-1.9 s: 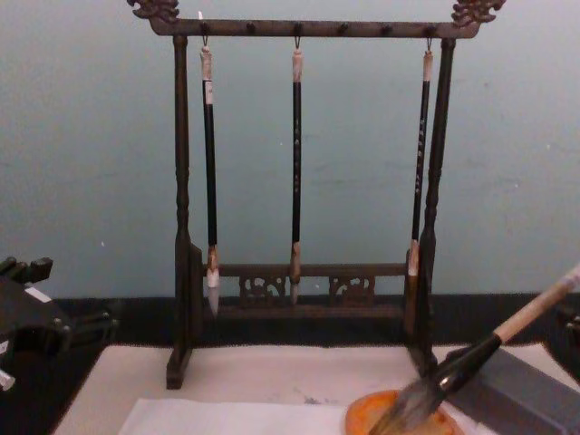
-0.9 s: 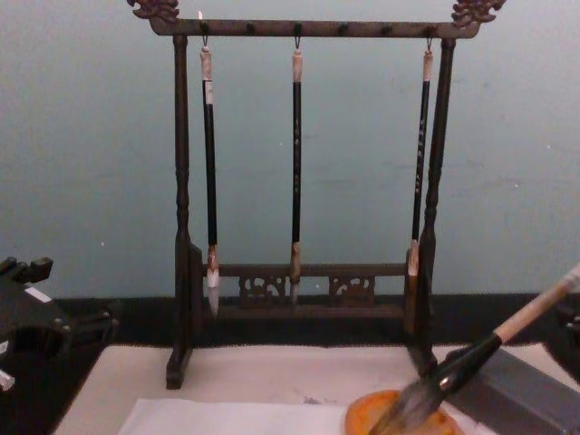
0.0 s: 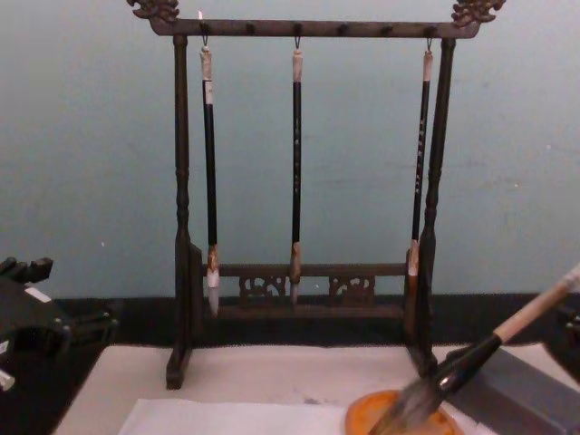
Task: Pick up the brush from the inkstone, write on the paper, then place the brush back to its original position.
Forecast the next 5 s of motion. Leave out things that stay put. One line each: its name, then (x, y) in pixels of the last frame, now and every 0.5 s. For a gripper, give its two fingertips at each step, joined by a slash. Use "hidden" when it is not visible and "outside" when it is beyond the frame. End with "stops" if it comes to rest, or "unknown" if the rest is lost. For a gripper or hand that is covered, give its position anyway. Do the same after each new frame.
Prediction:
large calligraphy brush with wooden handle: (478, 352) (478, 352) (478, 352) (478, 352) (478, 352) (478, 352) (478, 352) (478, 352) (478, 352) (478, 352) (476, 339)
right gripper: (562, 312)/(578, 285) (561, 299)/(578, 297) (561, 287)/(578, 308) (560, 275)/(578, 319) (559, 275)/(578, 326) (537, 274)/(562, 328) (515, 272)/(544, 327) (508, 269)/(537, 326) (509, 272)/(538, 327) (516, 285)/(536, 318) (517, 275)/(533, 296)

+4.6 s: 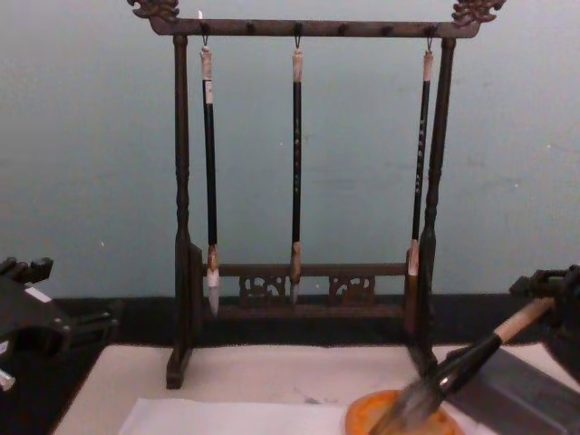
large calligraphy brush with wooden handle: (478, 352) (476, 335) (474, 319) (471, 291) (441, 250) (396, 238) (357, 258) (333, 284) (324, 301) (321, 312) (325, 324)
right gripper: (517, 288)/(536, 315) (516, 272)/(533, 292) (515, 255)/(530, 268) (508, 224)/(522, 231) (466, 175)/(482, 180) (411, 160)/(428, 164) (364, 184)/(379, 180) (336, 214)/(347, 202) (325, 230)/(336, 218) (322, 241)/(332, 229) (324, 253)/(335, 239)

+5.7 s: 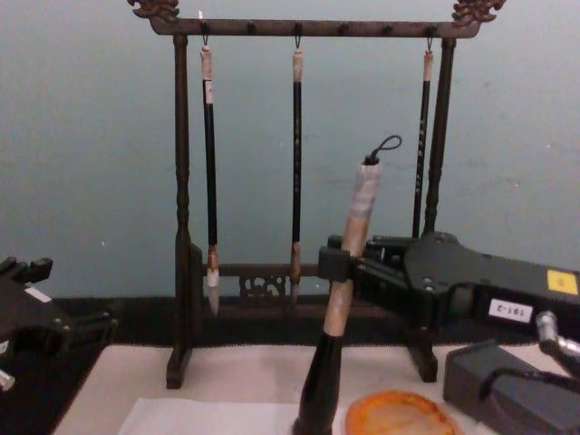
large calligraphy brush with wooden handle: (333, 337) (363, 251) (433, 232) (474, 269) (484, 302) (487, 320) (486, 327) (486, 329) (485, 333) (484, 338) (482, 342)
right gripper: (331, 265)/(341, 247) (365, 186)/(378, 177) (455, 162)/(470, 162) (514, 196)/(528, 201) (528, 228)/(542, 235) (531, 249)/(544, 256) (531, 257)/(544, 264) (532, 260)/(544, 268) (532, 267)/(545, 276) (530, 274)/(543, 284) (529, 281)/(541, 291)

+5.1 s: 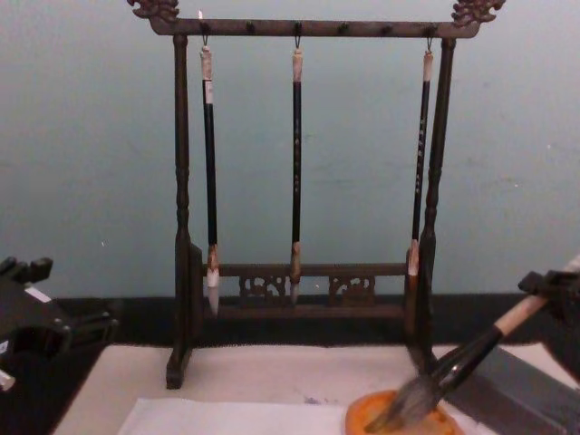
right gripper: (528, 283)/(541, 293) (521, 270)/(544, 310) (516, 261)/(548, 320) (528, 267)/(565, 318) (534, 283)/(578, 314) (515, 300)/(575, 306) (503, 313)/(573, 301) (500, 319)/(572, 301) (497, 325)/(572, 300) stops

